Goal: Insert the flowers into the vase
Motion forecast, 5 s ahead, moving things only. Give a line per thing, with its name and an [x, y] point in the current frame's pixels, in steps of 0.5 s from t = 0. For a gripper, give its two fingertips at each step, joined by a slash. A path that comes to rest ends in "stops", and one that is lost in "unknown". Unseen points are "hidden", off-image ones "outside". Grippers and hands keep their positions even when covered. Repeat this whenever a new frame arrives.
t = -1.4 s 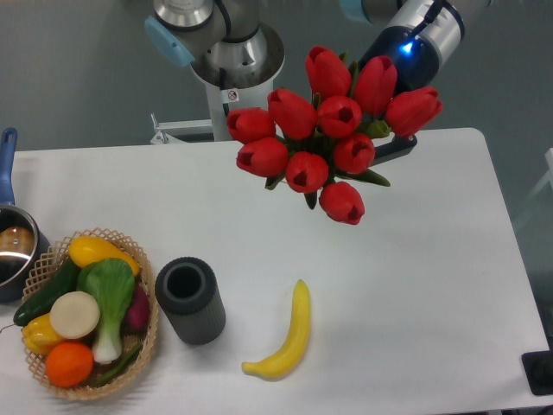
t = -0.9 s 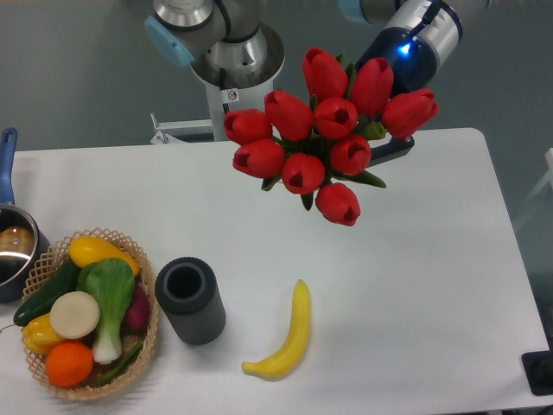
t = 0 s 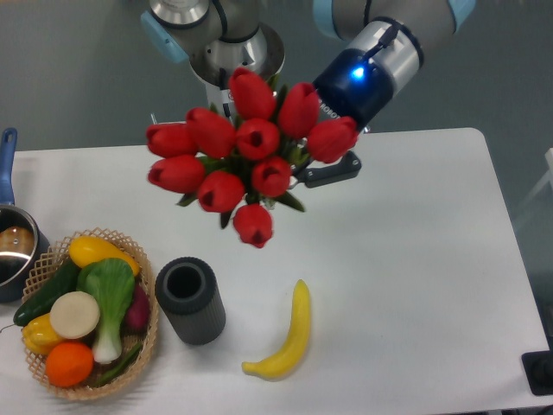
red tulip bouquet: [247, 160] [187, 179] [126, 197] [81, 212] [86, 214] [91, 215] [111, 203] [126, 211] [134, 225] [142, 239] [140, 241]
gripper: [266, 201]/[251, 188] [211, 210]/[197, 195] [155, 243]/[144, 228] [137, 248]/[127, 233] [143, 255]/[133, 240] [140, 255]/[133, 241] [148, 246]/[141, 232] [159, 256]/[152, 242] [166, 273]/[159, 259] stops

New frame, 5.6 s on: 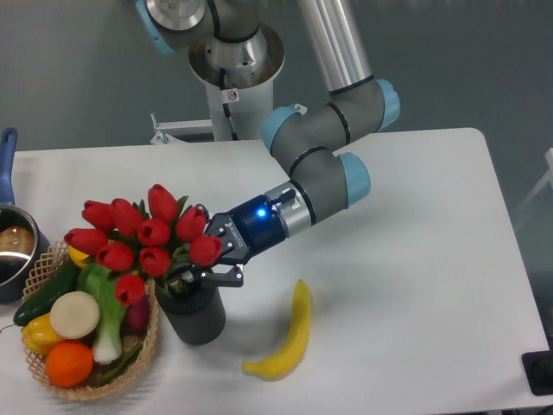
red tulip bouquet: [148, 246] [166, 254] [174, 256] [182, 259] [185, 245] [192, 241] [193, 238] [193, 236] [186, 247] [173, 269] [168, 278]
gripper: [167, 282]/[159, 267] [173, 289]/[163, 269] [179, 290]/[167, 267] [182, 293]/[168, 268] [190, 299]/[168, 259] [195, 302]/[173, 263] [194, 290]/[171, 251] [195, 292]/[171, 253] [207, 304]/[181, 263] [200, 310]/[173, 264] [250, 288]/[216, 250]

